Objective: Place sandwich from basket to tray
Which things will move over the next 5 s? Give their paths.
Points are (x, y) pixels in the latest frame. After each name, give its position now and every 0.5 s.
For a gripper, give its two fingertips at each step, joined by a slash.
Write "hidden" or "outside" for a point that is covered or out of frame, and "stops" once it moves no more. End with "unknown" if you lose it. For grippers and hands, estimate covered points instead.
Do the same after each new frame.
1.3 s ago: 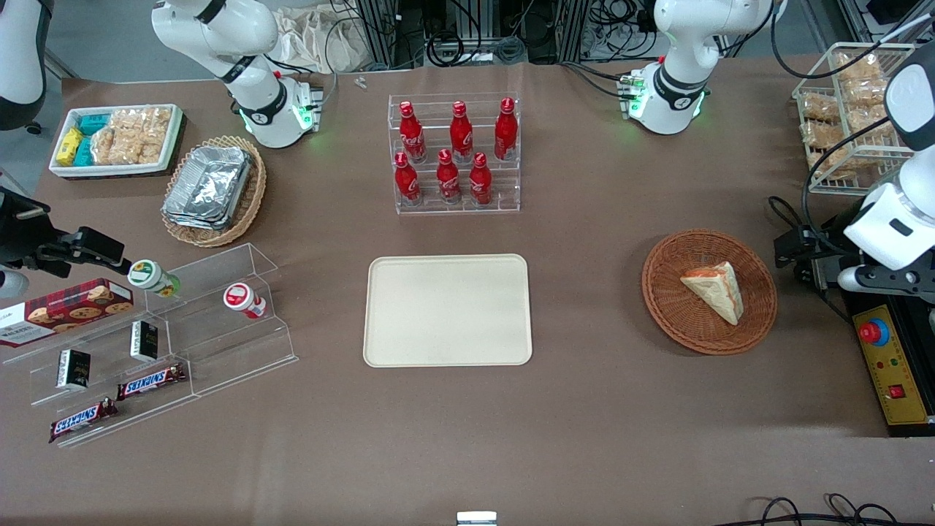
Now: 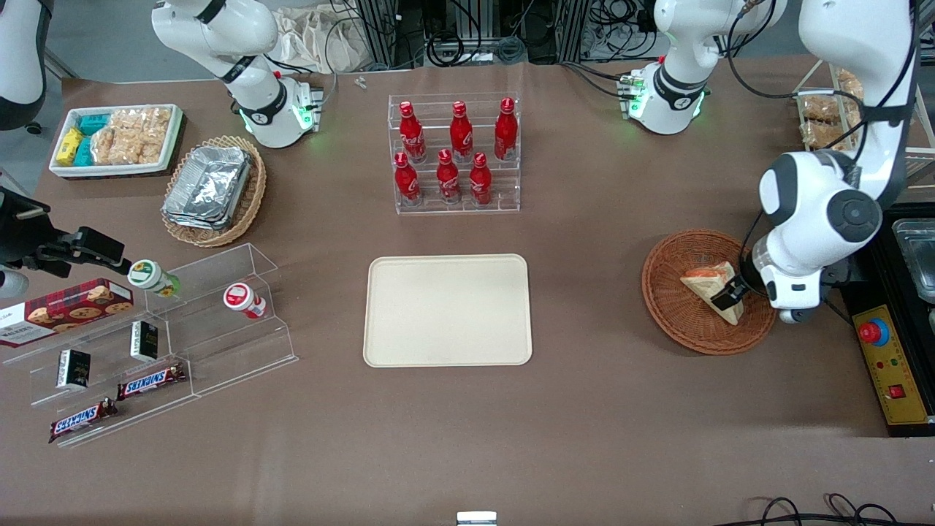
triangular sandwich: (714, 289) (715, 289) (720, 298) (753, 288) (734, 277) (622, 283) hidden hidden hidden hidden hidden
gripper: (718, 303)/(743, 274) (709, 300)/(730, 269) (715, 298)/(722, 285) (756, 287)/(760, 279) (741, 269)/(750, 263) (620, 273)/(630, 270) (539, 293)/(548, 292) (515, 294)/(523, 293) (505, 292)/(525, 290) (500, 309)/(539, 301) (585, 337)/(630, 319)

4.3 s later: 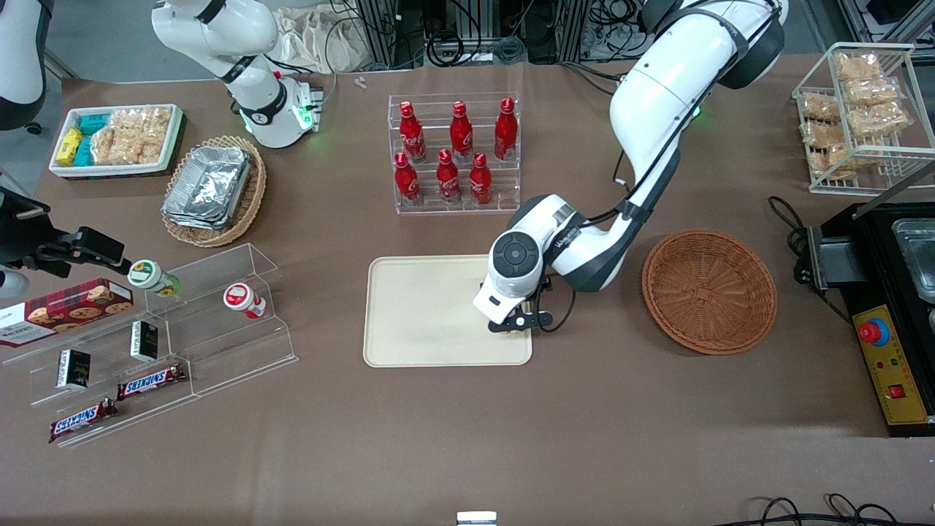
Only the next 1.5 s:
gripper: (498, 299)/(535, 293) (547, 333)/(590, 318) (661, 332)/(709, 313) (764, 294)/(819, 285)

